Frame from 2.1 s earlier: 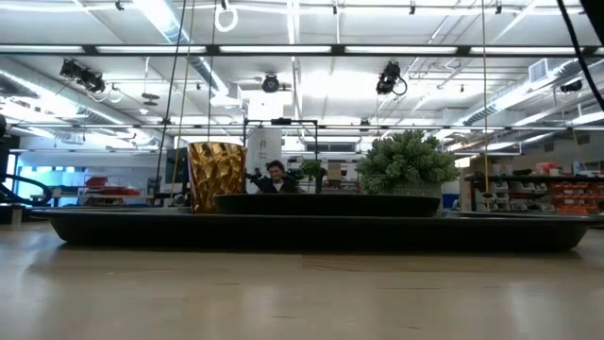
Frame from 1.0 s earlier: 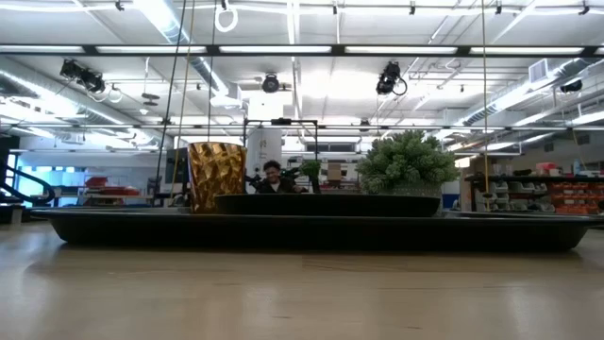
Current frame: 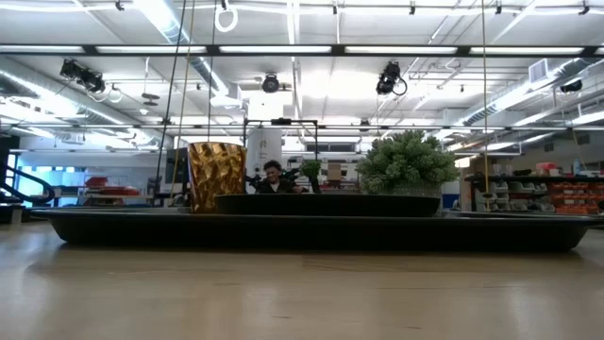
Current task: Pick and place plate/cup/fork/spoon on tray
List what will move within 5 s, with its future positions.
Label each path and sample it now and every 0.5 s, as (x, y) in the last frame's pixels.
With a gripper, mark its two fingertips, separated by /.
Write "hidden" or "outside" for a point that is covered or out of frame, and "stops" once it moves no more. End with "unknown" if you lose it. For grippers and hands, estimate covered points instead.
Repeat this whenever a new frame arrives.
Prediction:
spoon with light wooden handle: hidden hidden hidden hidden (334, 17) (327, 29) (326, 33) (335, 37) (332, 37) (315, 28) (145, 36)
robot's left gripper: outside outside outside (139, 53)/(147, 16) (169, 43)/outside (222, 36)/(239, 4) (289, 17)/outside (303, 10)/outside (307, 25)/(322, 2) (307, 6)/(308, 3) (189, 18)/(189, 16)
robot's right gripper: outside outside outside (516, 43)/(517, 48) (319, 11)/(324, 16) (318, 30)/(323, 34) (322, 31)/(327, 35) (330, 36)/(335, 40) (327, 38)/(332, 42) (318, 29)/(328, 38) outside/(331, 22)

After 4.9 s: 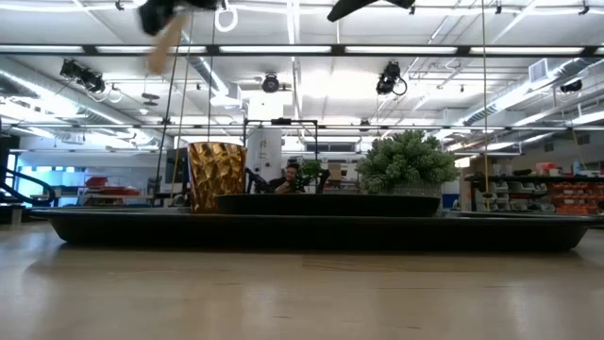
spoon with light wooden handle: (172, 36) (40, 36) (80, 140) (117, 185) (127, 195) (134, 199) (143, 205) (151, 215) (154, 219) stops
robot's left gripper: (223, 5)/(223, 2) (128, 34)/(128, 31) (146, 113)/(146, 111) (177, 155)/(177, 153) (182, 182)/(183, 179) (185, 190)/(185, 182) (182, 193)/(181, 181) (205, 163)/(205, 147) (166, 124)/(159, 96) outside outside
robot's right gripper: outside/(330, 20) (299, 1)/(328, 33) (297, 16)/(323, 44) (285, 19)/(307, 47) (285, 39)/(303, 65) (285, 35)/(304, 64) (286, 40)/(304, 67) (289, 43)/(305, 67) (292, 36)/(309, 62) (297, 34)/(316, 62) (323, 30)/(339, 59)

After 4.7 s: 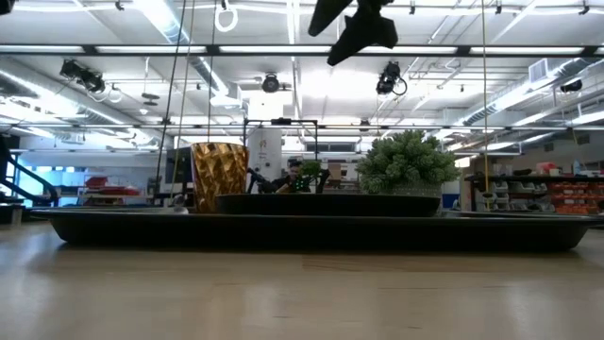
fork with reddish-brown handle: hidden hidden hidden hidden hidden (98, 138) (174, 168) (193, 208) (198, 211) (192, 212) (183, 213)
robot's left gripper: outside outside outside outside outside (136, 132)/(136, 132) (184, 170)/(184, 170) (201, 205)/(201, 205) (193, 214)/(193, 214) (184, 216)/(185, 216) (174, 219)/(174, 219)
robot's right gripper: (311, 36)/(329, 64) (325, 26)/(341, 58) (330, 28)/(345, 60) (336, 17)/(352, 52) (432, 58)/(434, 75) (445, 95)/(439, 106) (483, 74)/(465, 91) (489, 62)/(469, 79) (487, 61)/(467, 78) (480, 64)/(462, 79) (480, 63)/(462, 79)

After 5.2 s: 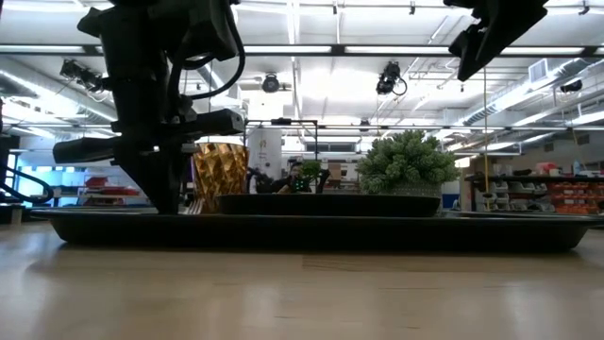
fork with reddish-brown handle: (183, 213) (193, 220) (198, 221) stops
robot's left gripper: (172, 219)/(173, 219) (175, 220)/(191, 216) (207, 197)/(232, 184) (249, 176)/(268, 163) (250, 166)/(290, 123) (221, 51)/(222, 0) outside outside outside outside outside
robot's right gripper: (480, 63)/(462, 79) (482, 59)/(461, 75) outside/(464, 5) outside (463, 14)/(462, 16) (410, 1)/(410, 1) outside outside outside outside outside

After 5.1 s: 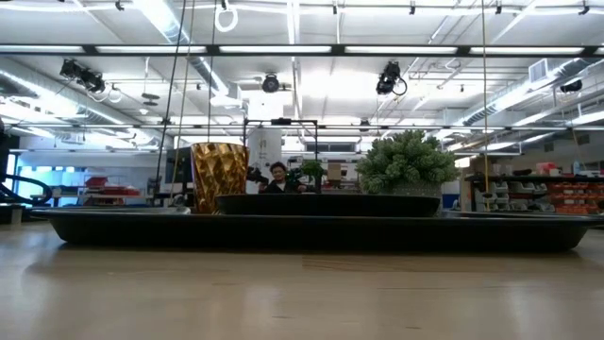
robot's left gripper: outside outside outside outside outside outside outside (158, 13)/outside (168, 60)/(158, 49) (158, 105)/(146, 99) (164, 106)/(154, 102)
robot's right gripper: outside outside outside outside outside outside outside (471, 33)/(469, 37) (459, 83)/(458, 85) (459, 99)/(458, 100) (459, 99)/(458, 100)

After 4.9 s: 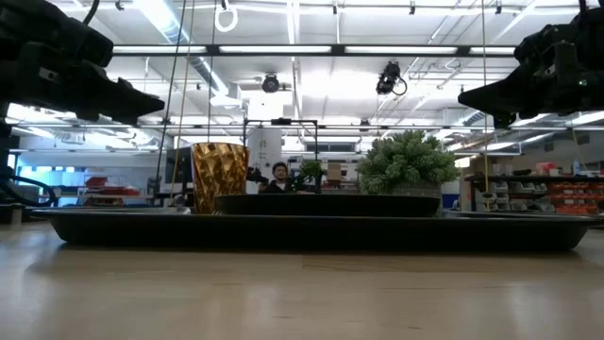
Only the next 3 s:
robot's left gripper: (163, 110)/(153, 105) (164, 105)/(154, 100) (164, 105)/(154, 100) (160, 88)/(149, 83) (153, 81)/(139, 75) (150, 79)/(135, 72) (150, 79)/(135, 72)

